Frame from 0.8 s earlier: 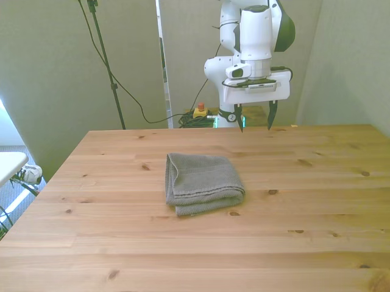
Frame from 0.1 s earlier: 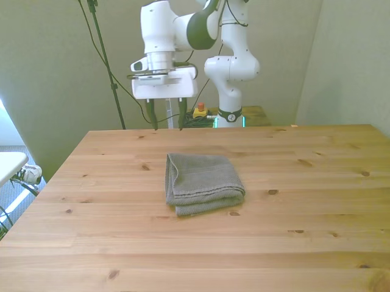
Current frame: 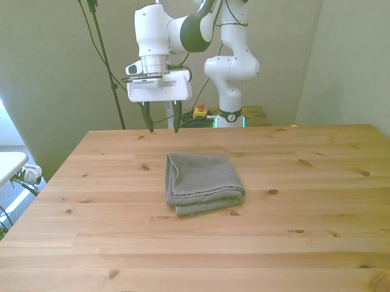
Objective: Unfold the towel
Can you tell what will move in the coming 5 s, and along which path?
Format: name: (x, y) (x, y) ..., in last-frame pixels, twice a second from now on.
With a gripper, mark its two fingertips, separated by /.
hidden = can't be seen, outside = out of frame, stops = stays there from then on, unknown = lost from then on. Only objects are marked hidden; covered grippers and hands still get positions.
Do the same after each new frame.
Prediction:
gray towel: (203, 184) (203, 184) (203, 184) (203, 184) (203, 184) (203, 184) (205, 185) (208, 184) (221, 180) (235, 175) (238, 177)
gripper: (153, 131)/(176, 132) (143, 148)/(165, 148) (157, 154)/(179, 148) (156, 160)/(178, 154) (163, 161)/(182, 156) (176, 165)/(184, 163) (180, 165)/(180, 165) (215, 147)/(215, 147) (247, 138)/(247, 138) (265, 134)/(265, 134) (269, 137)/(269, 137)

